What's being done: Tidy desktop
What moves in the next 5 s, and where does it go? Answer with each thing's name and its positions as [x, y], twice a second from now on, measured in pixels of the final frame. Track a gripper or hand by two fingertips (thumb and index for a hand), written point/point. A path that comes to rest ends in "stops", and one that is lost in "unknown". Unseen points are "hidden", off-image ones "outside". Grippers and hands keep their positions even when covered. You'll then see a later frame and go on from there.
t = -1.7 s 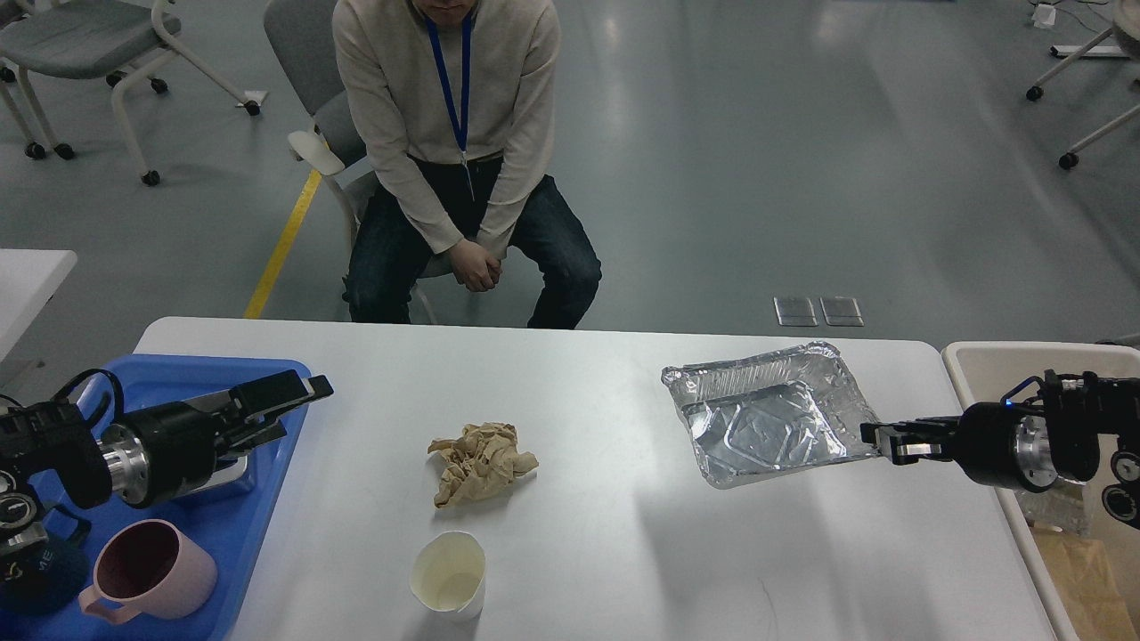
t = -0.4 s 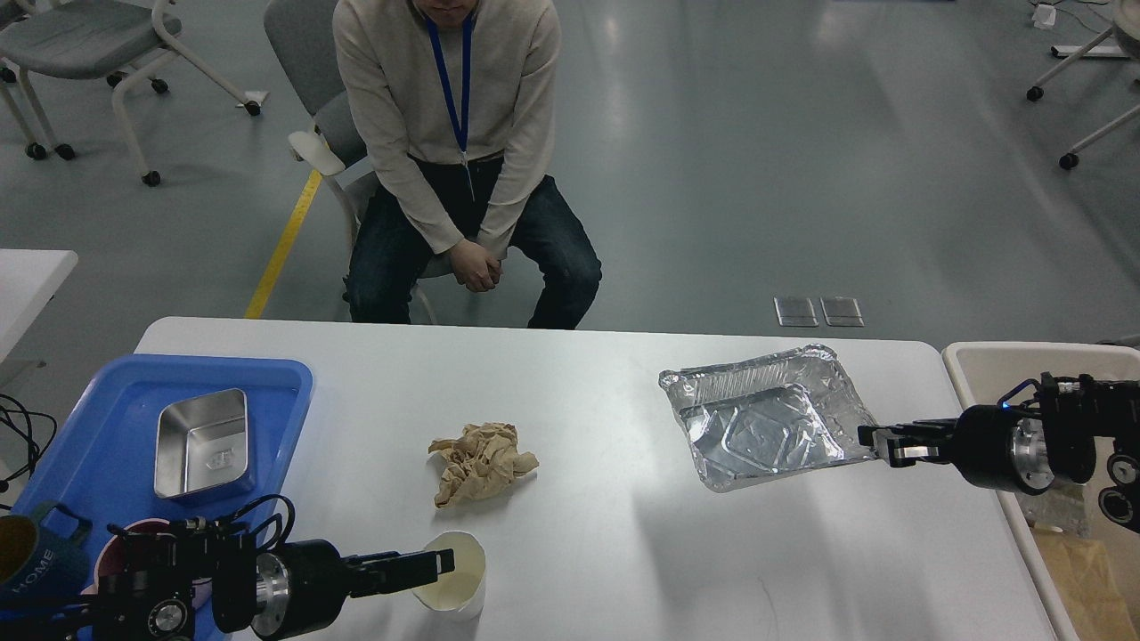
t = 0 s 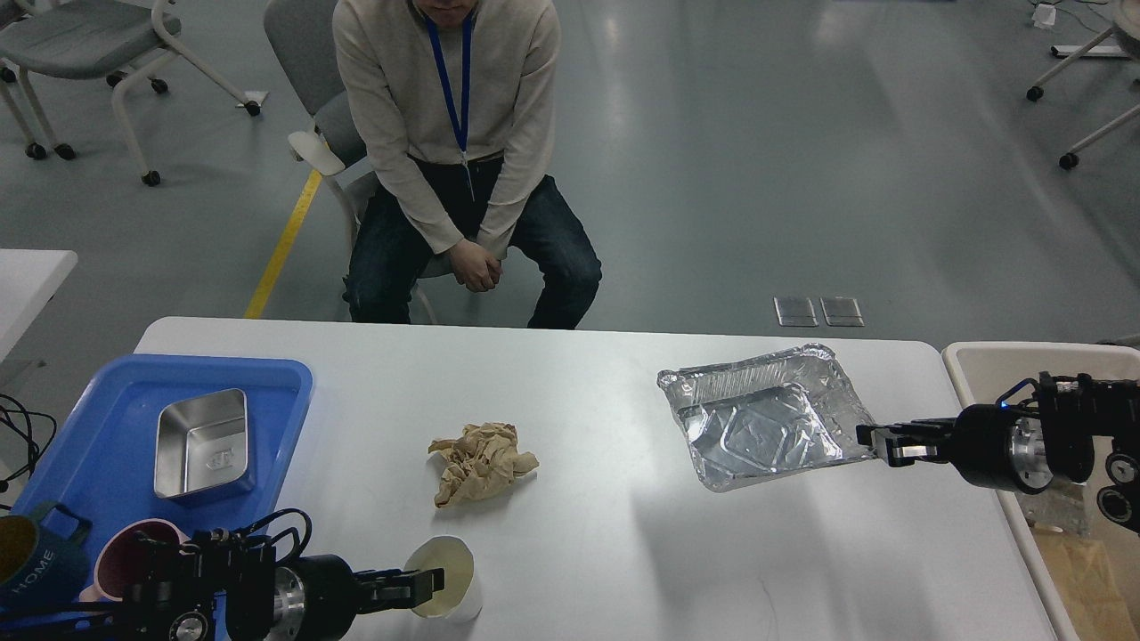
aluminum foil tray: [768, 418] [768, 417] [732, 402] [666, 399] [612, 403] [601, 384] [600, 384] [600, 385] [597, 386] [598, 388] [609, 385]
white paper cup: [444, 580] [429, 530] [432, 440] [452, 346] [512, 287] [562, 328] [587, 341] [607, 349] [635, 352] [655, 359] [668, 361]
robot's left gripper: [433, 570]/[432, 570] [424, 549]/[424, 549] [405, 436]/[405, 436] [433, 342]/[433, 342] [493, 290]/[492, 291] [541, 334]/[539, 334] [603, 346]/[597, 347] [587, 348]/[579, 350] [633, 324]/[587, 338] [641, 289]/[591, 312] [542, 260]/[495, 283]
robot's right gripper: [851, 429]/[851, 429] [851, 427]/[851, 427] [833, 413]/[833, 413] [746, 393]/[746, 393] [696, 387]/[696, 387] [688, 367]/[688, 367] [684, 368]/[684, 368] [683, 369]/[683, 369] [682, 370]/[682, 370] [683, 370]/[683, 370] [697, 371]/[697, 371]

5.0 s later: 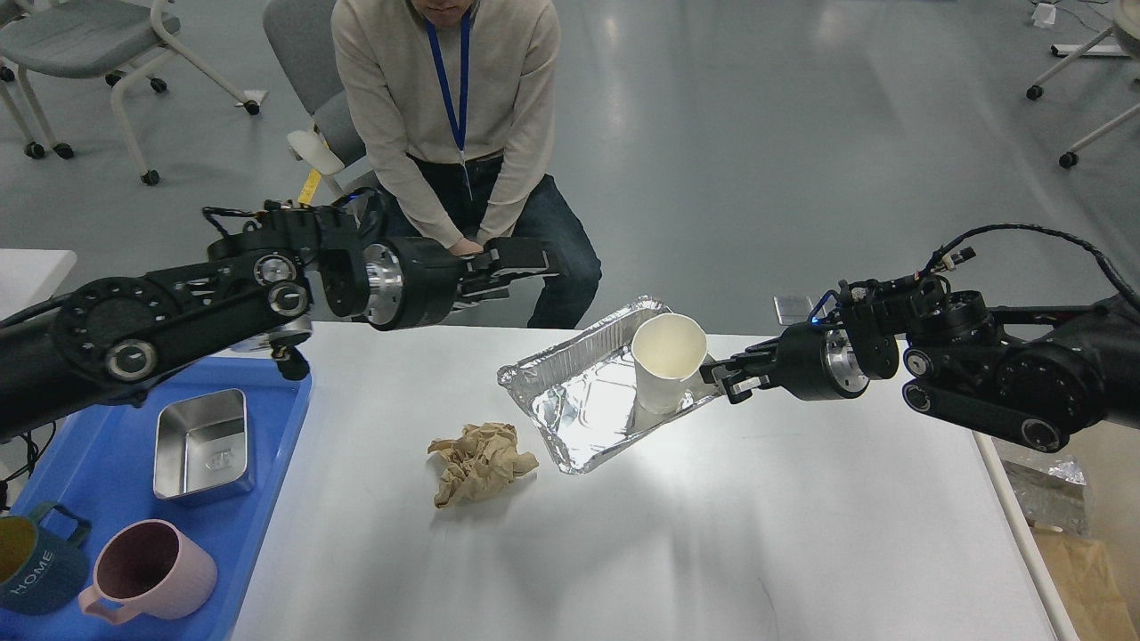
aluminum foil tray: [609, 385] [614, 388] [625, 390] stops
crumpled brown paper ball: [481, 463] [481, 463] [481, 463] [481, 463] [481, 463] [481, 463] [481, 463] [481, 463] [479, 455] [477, 444] [374, 374]
robot's left gripper: [536, 260]/[489, 282] [386, 264]/[340, 279] [237, 289]/[190, 305] [234, 318]/[188, 336] [359, 369]/[311, 389] [428, 426]/[382, 450] [453, 453]/[408, 480] [480, 454]/[441, 477] [487, 488]/[487, 488] [482, 460]/[482, 460] [337, 411]/[337, 411]
robot's right gripper: [697, 371]/[697, 371] [700, 374]/[700, 374] [713, 378]/[713, 378] stops

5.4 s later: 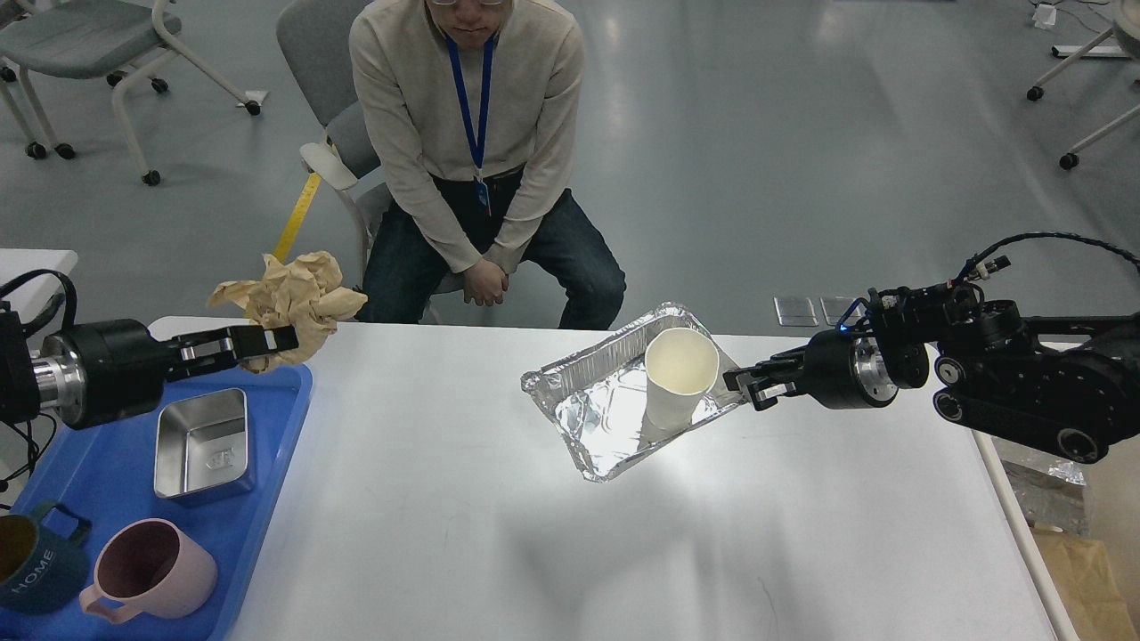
aluminum foil tray: [632, 390] [632, 390] [631, 382] [632, 381] [638, 395] [644, 397] [719, 362] [848, 344] [956, 357] [1086, 389] hidden
white paper cup: [680, 376] [675, 375] [672, 369] [666, 370] [666, 385] [666, 390] [744, 358] [897, 341] hidden hidden hidden
crumpled brown paper ball: [289, 310] [474, 320] [535, 367] [561, 376] [594, 415] [610, 430] [676, 377] [820, 343] [934, 350] [1071, 384] hidden
robot's left gripper: [296, 320]/[296, 320] [475, 336]/[475, 336] [528, 399]/[528, 399] [570, 409]/[551, 407] [585, 362]/[540, 367] [548, 262]/[508, 292] [365, 154]/[373, 219] [252, 142]/[301, 205] [203, 180]/[259, 236] [208, 219]/[272, 266] [225, 228]/[287, 274]
robot's right gripper: [720, 379]/[720, 379] [719, 378]/[719, 378] [718, 371]/[718, 371] [717, 370]/[717, 370] [718, 371]/[718, 371] [723, 367]/[723, 367] [775, 352]/[775, 352] [941, 368]/[941, 368] [1101, 380]/[1101, 380] outside outside

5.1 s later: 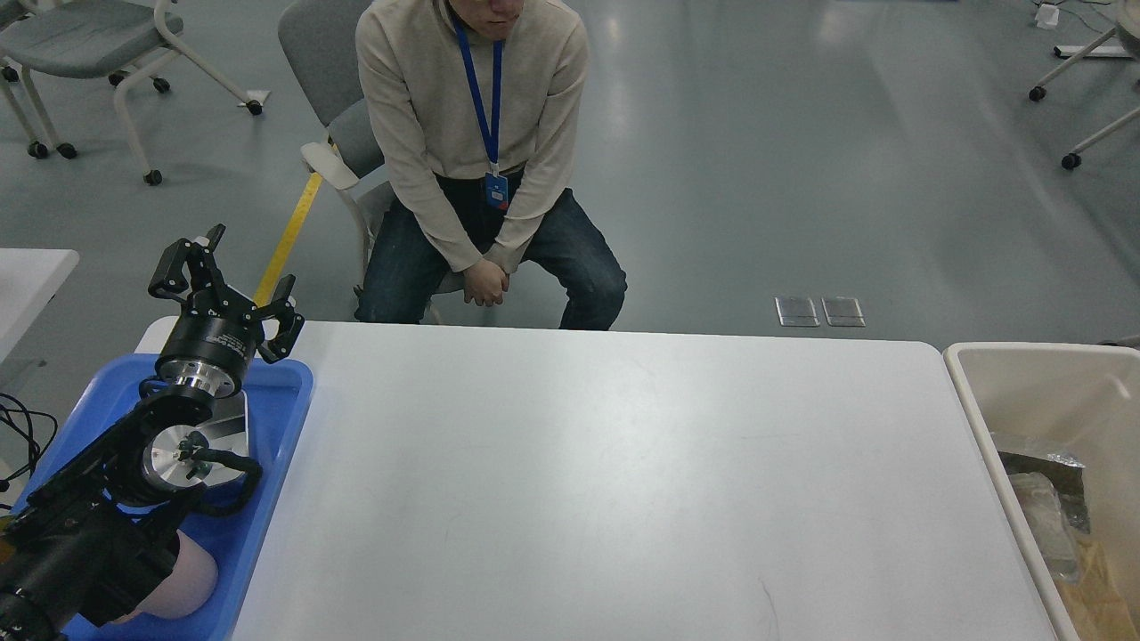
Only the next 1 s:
human hand on the left: [502, 276]/[497, 301] [490, 268]/[484, 294] [427, 224]/[420, 247]
human hand on the right: [492, 272]/[483, 296] [483, 271]/[478, 295] [451, 271]/[470, 290]
robot's left gripper: [225, 228]/[288, 274] [238, 241]/[300, 285] [220, 261]/[283, 304]
robot's right gripper: outside [1081, 219]/[1075, 285] [909, 160]/[864, 221]

